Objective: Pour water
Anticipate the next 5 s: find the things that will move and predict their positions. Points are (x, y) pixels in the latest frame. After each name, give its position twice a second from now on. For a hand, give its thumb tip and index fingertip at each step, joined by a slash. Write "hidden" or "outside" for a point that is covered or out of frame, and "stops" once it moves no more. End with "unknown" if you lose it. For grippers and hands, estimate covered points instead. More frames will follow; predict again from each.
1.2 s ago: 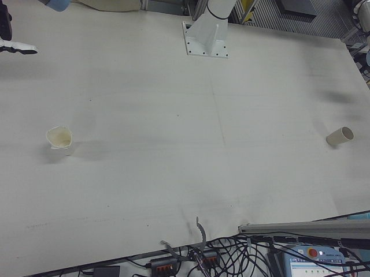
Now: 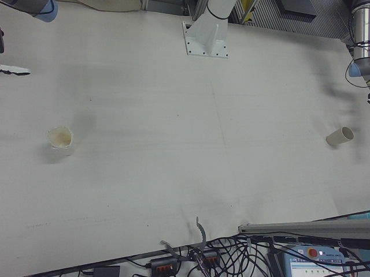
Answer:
white paper cup with crumpled rim: (61, 141) (61, 141) (61, 141) (61, 141) (61, 141) (61, 141) (61, 141) (61, 141) (64, 140) (77, 138) (90, 136)
smooth beige paper cup: (339, 136) (339, 136) (339, 136) (339, 136) (339, 136) (340, 136) (341, 133) (339, 129) (337, 125) stops
left robot hand: (29, 72)/(0, 115) (28, 73)/(0, 115) (26, 74)/(0, 115) (24, 71)/(0, 114) (21, 69)/(0, 113) (17, 68)/(0, 113) (13, 77)/(0, 121) (18, 100)/(0, 143) (29, 117)/(10, 158) (55, 119)/(45, 156) (82, 120)/(80, 153)
right robot hand: outside outside (340, 117)/(362, 158) (332, 122)/(354, 159) (325, 126)/(346, 155) (326, 129)/(341, 142) (326, 129)/(341, 140) (325, 125)/(339, 135) (323, 122)/(338, 132) stops

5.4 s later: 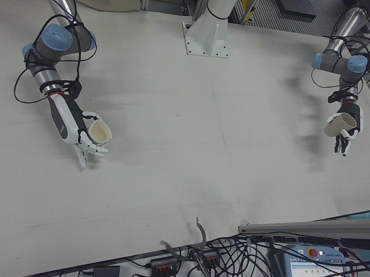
white paper cup with crumpled rim: (99, 134) (139, 120) (179, 105) (204, 96) (227, 86) (209, 74) (180, 61) (140, 59) (57, 100) (4, 132) (11, 146)
smooth beige paper cup: (340, 125) (314, 124) (288, 122) (260, 118) (232, 114) (239, 117) (256, 123) (276, 128) (309, 134) (333, 138) (340, 139)
left robot hand: (102, 121)/(108, 151) (139, 105)/(157, 141) (176, 90)/(206, 130) (207, 81)/(239, 115) (236, 74)/(270, 99) (215, 61)/(248, 92) (180, 46)/(213, 87) (137, 44)/(165, 90) (67, 89)/(75, 120) (20, 119)/(12, 146) (15, 121)/(1, 163)
right robot hand: (327, 122)/(342, 131) (301, 120)/(313, 130) (276, 119)/(285, 128) (248, 113)/(256, 123) (220, 108)/(226, 118) (228, 111)/(234, 122) (245, 117)/(252, 128) (265, 123)/(274, 135) (296, 130)/(307, 141) (319, 135)/(332, 145) (327, 137)/(340, 146)

